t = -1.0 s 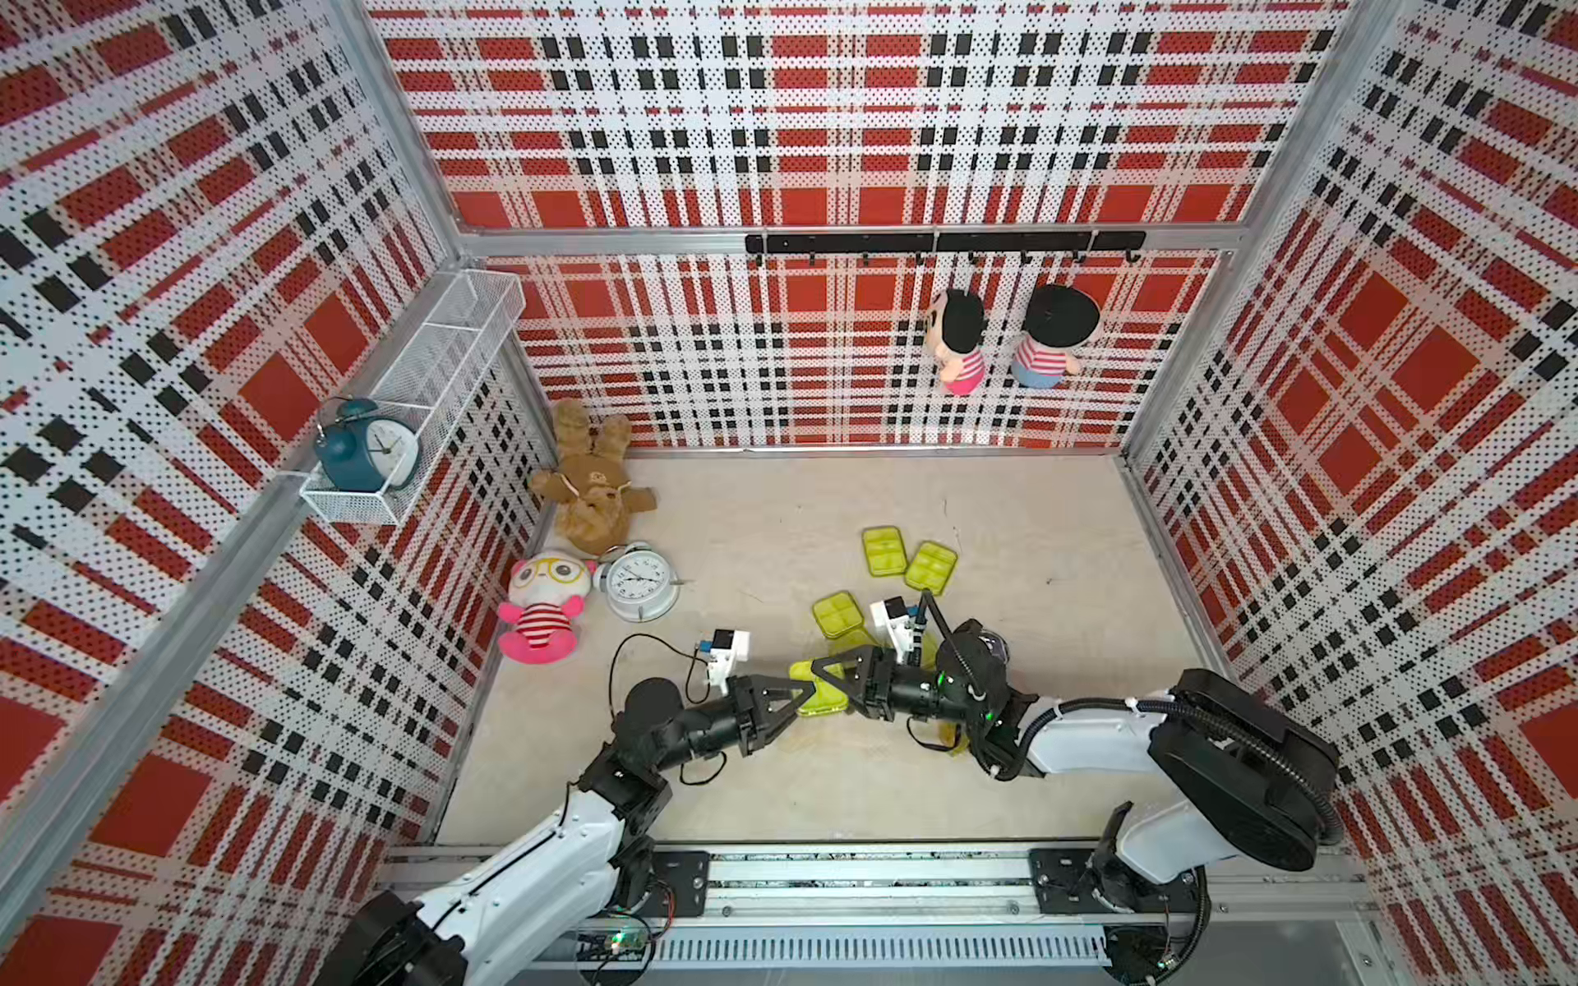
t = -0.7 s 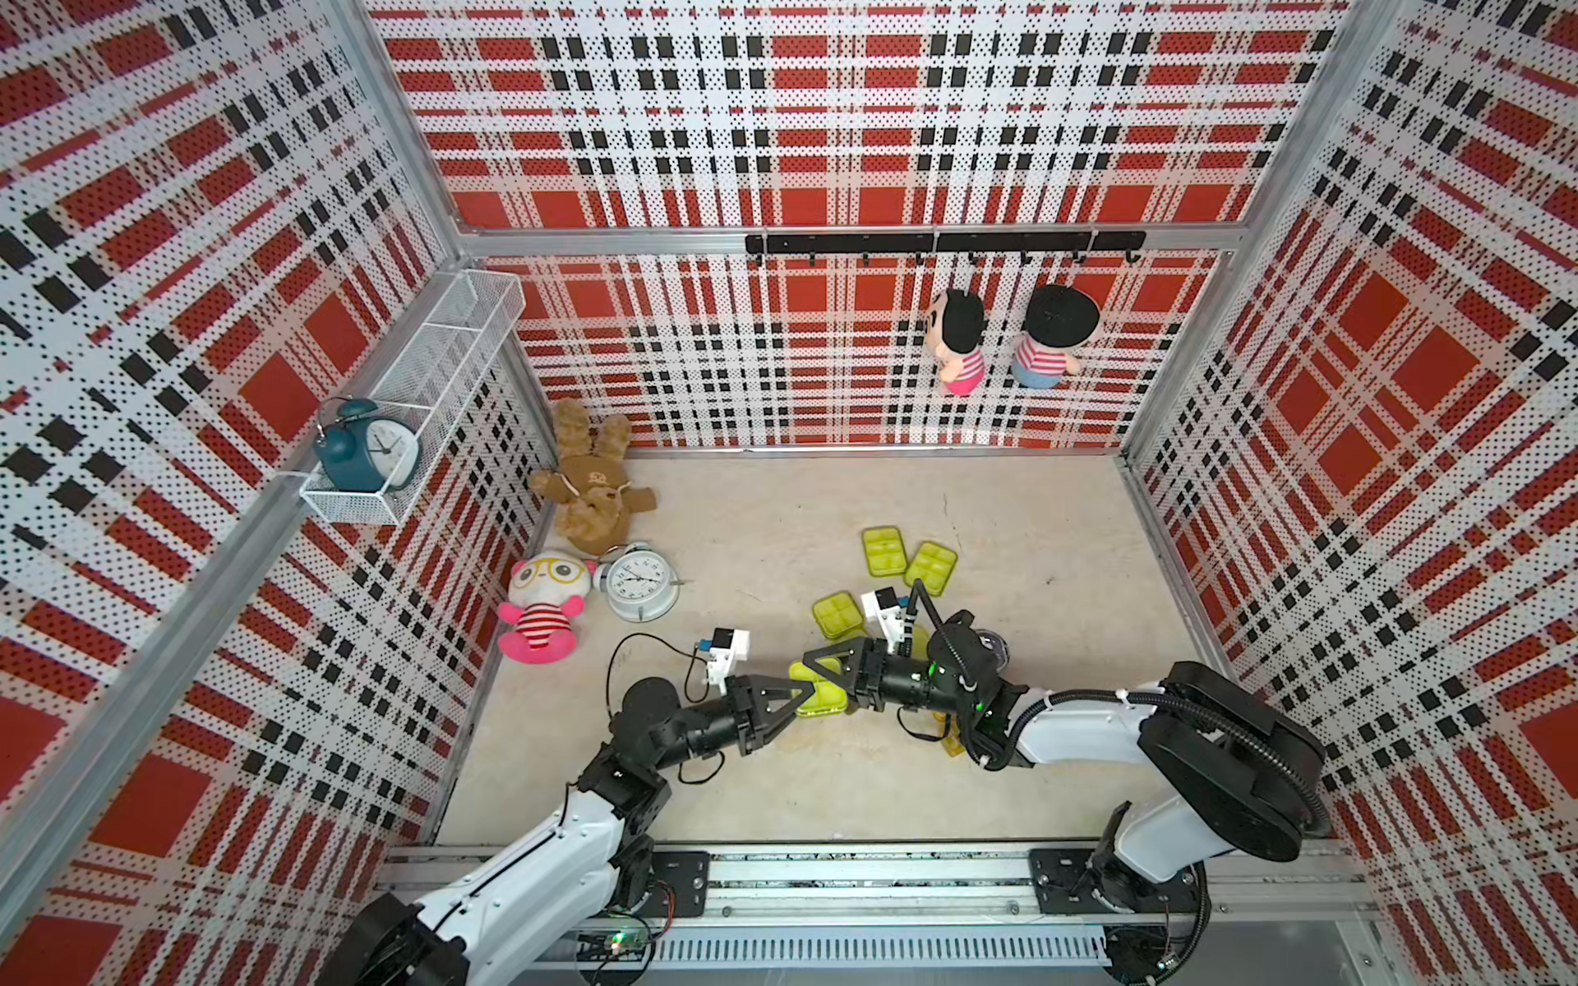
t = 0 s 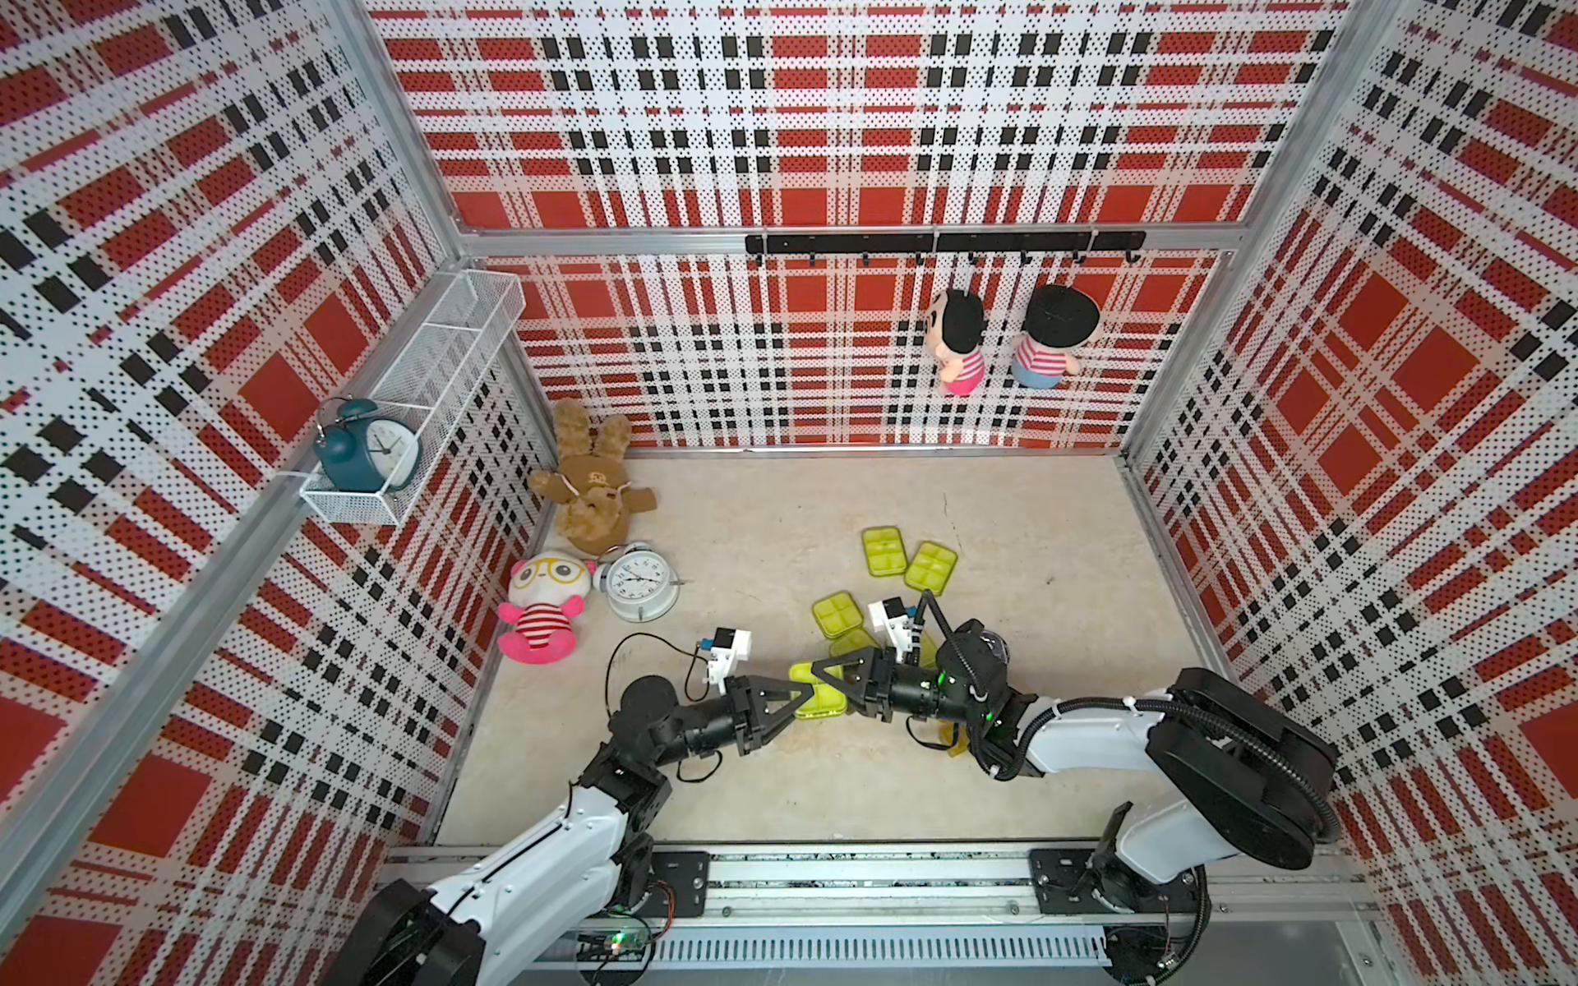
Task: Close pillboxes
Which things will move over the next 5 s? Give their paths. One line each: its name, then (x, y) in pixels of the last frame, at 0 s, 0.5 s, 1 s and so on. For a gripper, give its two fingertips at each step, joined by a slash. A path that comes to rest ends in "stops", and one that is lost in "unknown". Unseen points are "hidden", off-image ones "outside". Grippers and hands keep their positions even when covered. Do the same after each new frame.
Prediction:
small lime-green pillbox: (821, 688) (819, 690) (769, 661) (777, 624) (784, 636) stops
robot's left gripper: (809, 696)/(810, 688) (792, 698)/(797, 664) (719, 644)/(761, 614) (706, 688)/(749, 653) (719, 689)/(758, 652) (731, 653)/(772, 620) (691, 647)/(735, 609) (659, 580)/(712, 551) (570, 581)/(631, 549) (578, 582)/(639, 556) (584, 588)/(645, 565)
robot's right gripper: (813, 671)/(816, 678) (816, 673)/(819, 678) (764, 638)/(772, 643) (769, 604)/(779, 610) (788, 607)/(823, 619) (894, 622)/(947, 628) (967, 584)/(1033, 578) (1008, 554)/(1071, 554) (1010, 561)/(1069, 557) (1018, 556)/(1075, 553) (1018, 578)/(1076, 575)

